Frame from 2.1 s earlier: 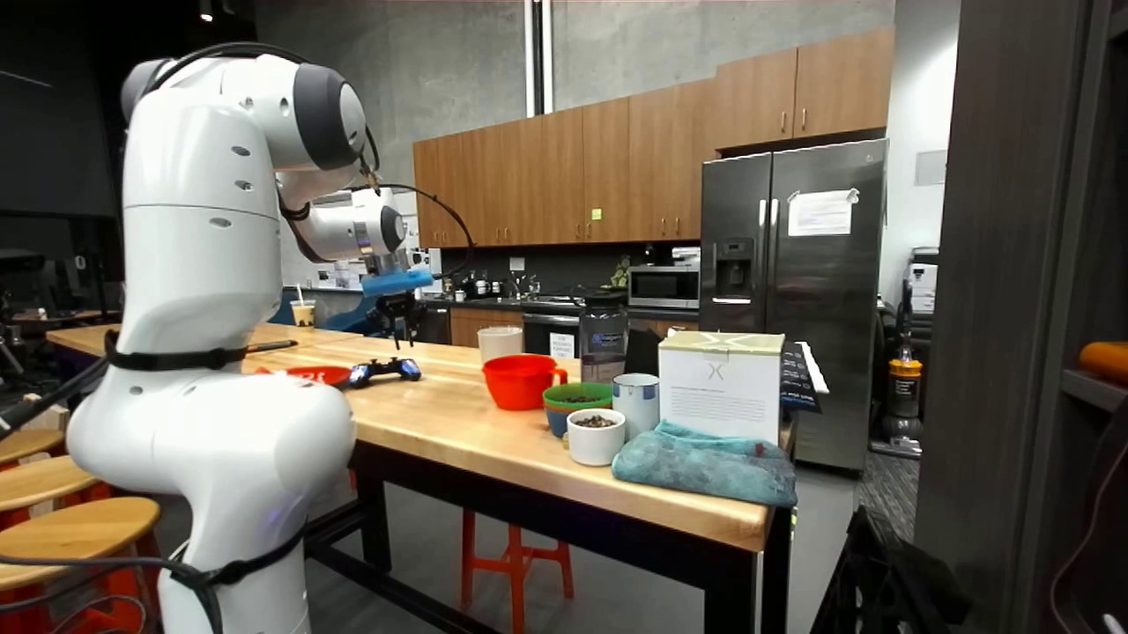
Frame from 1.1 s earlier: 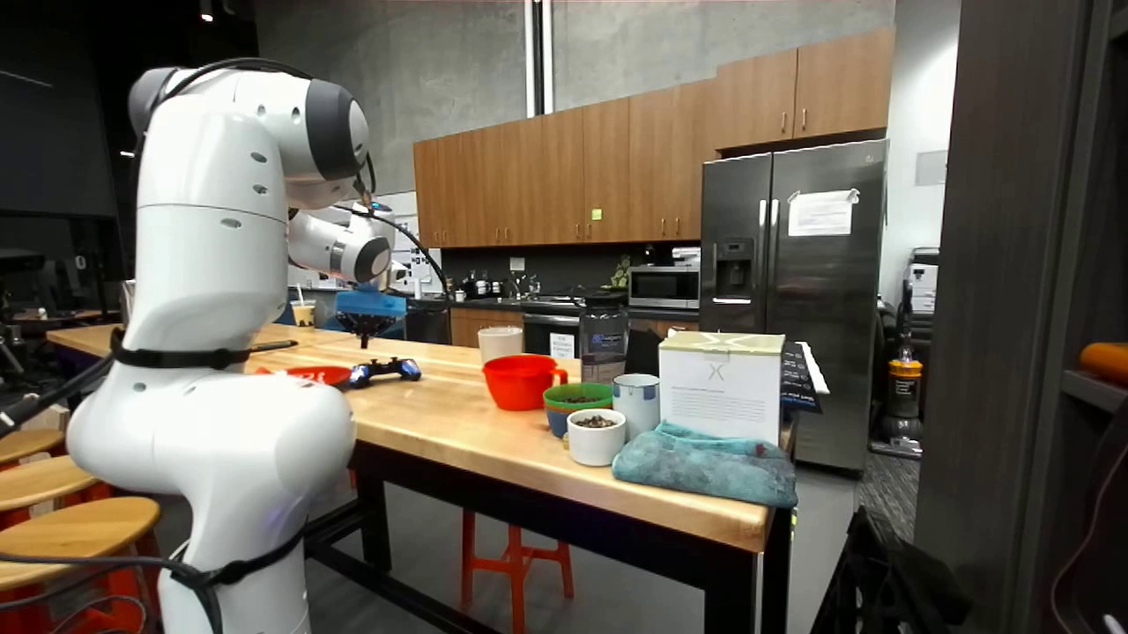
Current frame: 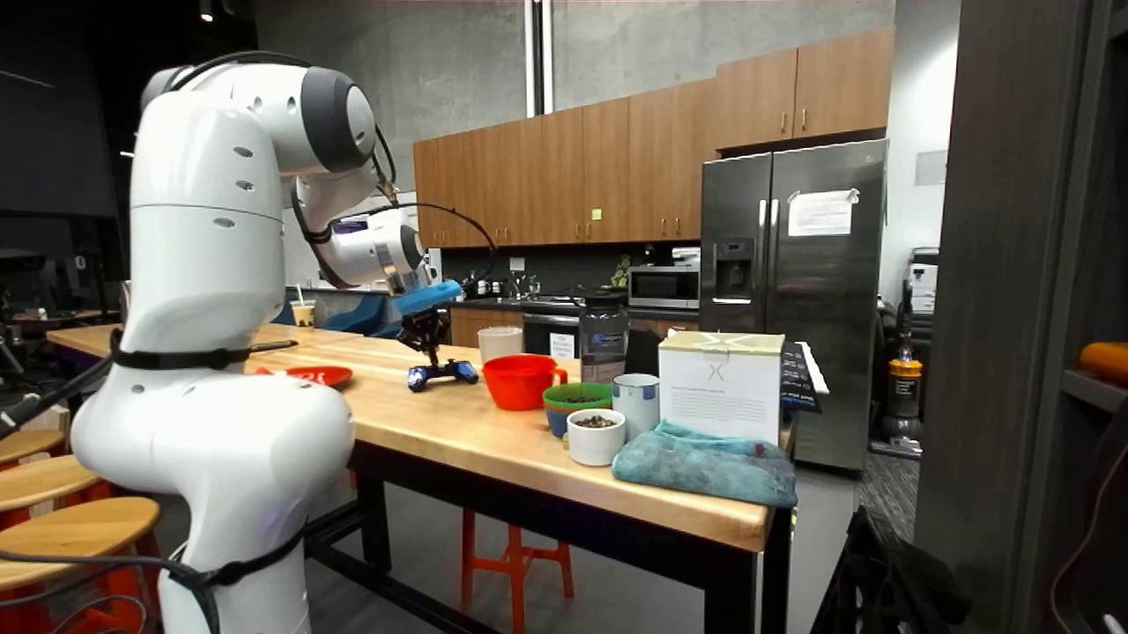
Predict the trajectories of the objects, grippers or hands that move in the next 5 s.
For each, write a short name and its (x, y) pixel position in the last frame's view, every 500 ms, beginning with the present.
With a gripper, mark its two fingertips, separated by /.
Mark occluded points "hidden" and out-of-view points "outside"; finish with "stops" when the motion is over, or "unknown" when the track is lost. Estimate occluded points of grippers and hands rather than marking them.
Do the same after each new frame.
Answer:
gripper: (435, 363)/(435, 363) (442, 367)/(442, 367) (445, 367)/(445, 367) (448, 353)/(434, 358) (452, 342)/(424, 349) (452, 342)/(424, 349) (453, 341)/(420, 350) (441, 336)/(404, 345) (414, 331)/(377, 336) (378, 329)/(339, 328) (343, 330)/(318, 328)

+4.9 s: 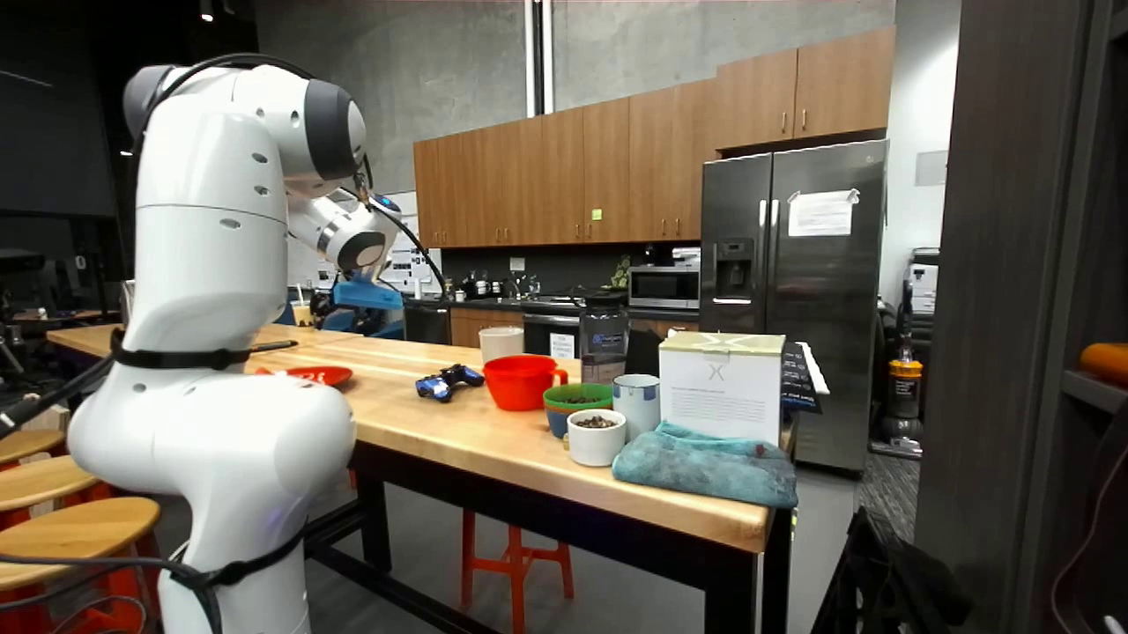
red plate: (296, 377) (296, 377) (296, 377) (296, 377) (296, 377) (296, 377) (302, 378) (323, 382) (356, 384) (377, 385) (384, 386)
small red-orange toy food: (261, 373) (261, 373) (261, 373) (261, 373) (261, 373) (261, 373) (265, 375) (283, 378) (316, 382) (339, 381) (346, 381)
gripper: (352, 330)/(320, 327) (317, 336)/(309, 335) (300, 339)/(300, 339) (277, 349)/(277, 349) (290, 367)/(290, 367) (312, 384)/(312, 384) (326, 389)/(326, 389) (352, 388)/(351, 388) (392, 386)/(392, 386) (415, 388)/(415, 388) (425, 392)/(425, 392)

